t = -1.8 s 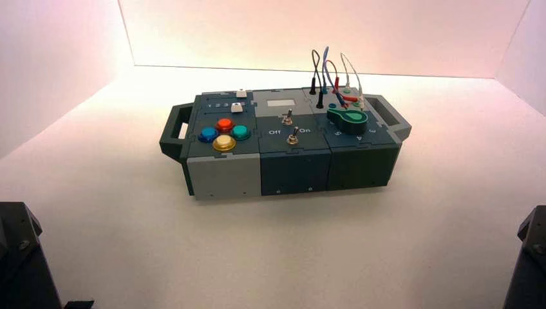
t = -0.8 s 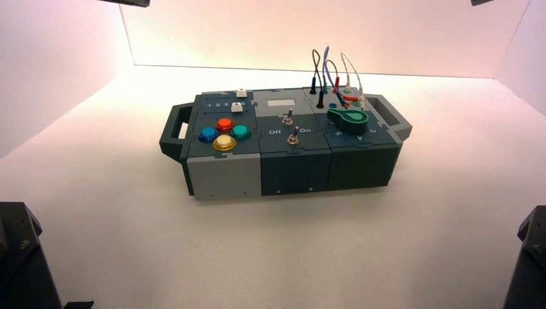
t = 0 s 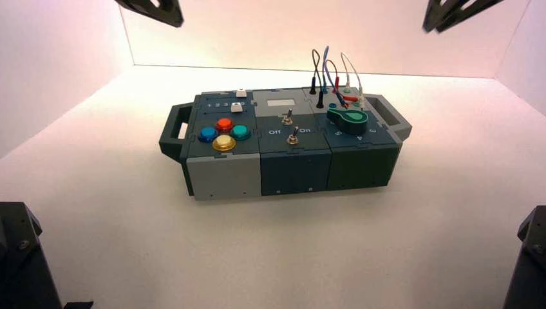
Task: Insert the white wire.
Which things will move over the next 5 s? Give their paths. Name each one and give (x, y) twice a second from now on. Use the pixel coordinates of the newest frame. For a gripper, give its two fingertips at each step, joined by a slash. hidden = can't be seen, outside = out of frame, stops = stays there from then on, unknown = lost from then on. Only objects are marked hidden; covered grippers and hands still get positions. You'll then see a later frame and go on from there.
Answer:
white wire: (352, 80) (352, 80) (352, 80) (352, 80) (353, 79) (353, 79) (354, 74) (353, 70) stops
left gripper: (178, 26)/(183, 22) (208, 30)/(214, 26) (218, 29)/(224, 24) (222, 29)/(228, 23) (225, 31)/(231, 25) stops
right gripper: (425, 31)/(438, 32) (406, 58)/(419, 58) (384, 70)/(397, 70) (367, 85)/(380, 84) (364, 92)/(373, 92) (361, 99)/(366, 99) (361, 92)/(365, 93) (360, 86)/(364, 87) (358, 82)/(362, 83) (356, 86)/(360, 87) (355, 89)/(359, 89)

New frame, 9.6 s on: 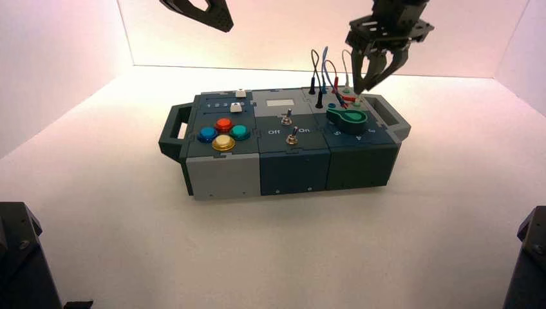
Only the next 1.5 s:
left gripper: (227, 32)/(233, 26) (225, 30)/(231, 25) (220, 36)/(226, 30) (217, 40)/(222, 35)
right gripper: (357, 94)/(368, 90) (360, 77)/(372, 73) (366, 70)/(377, 66) (370, 64)/(381, 60)

